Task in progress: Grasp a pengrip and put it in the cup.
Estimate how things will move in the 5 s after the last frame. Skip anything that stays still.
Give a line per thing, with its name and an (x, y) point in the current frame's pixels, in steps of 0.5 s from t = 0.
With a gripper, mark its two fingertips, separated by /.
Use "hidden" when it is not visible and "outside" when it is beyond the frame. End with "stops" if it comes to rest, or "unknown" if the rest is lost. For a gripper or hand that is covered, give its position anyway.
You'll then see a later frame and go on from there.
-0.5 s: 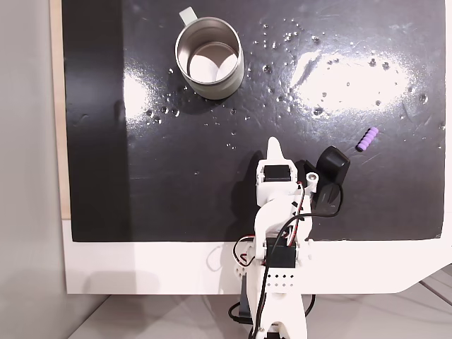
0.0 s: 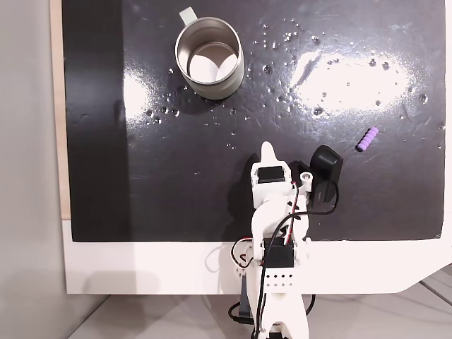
purple pen grip: (367, 139) (367, 139) (367, 139) (367, 139) (367, 139) (367, 139) (367, 139) (367, 139) (368, 139) (355, 115) hidden
gripper: (272, 151)/(272, 151) (320, 163)/(320, 163) (386, 168)/(386, 167) (389, 168)/(389, 168) (387, 153)/(387, 153) (402, 136)/(398, 127) (399, 125)/(374, 98) (377, 145)/(362, 132) (376, 145)/(375, 144) (368, 108)/(367, 108) (297, 90)/(296, 89)

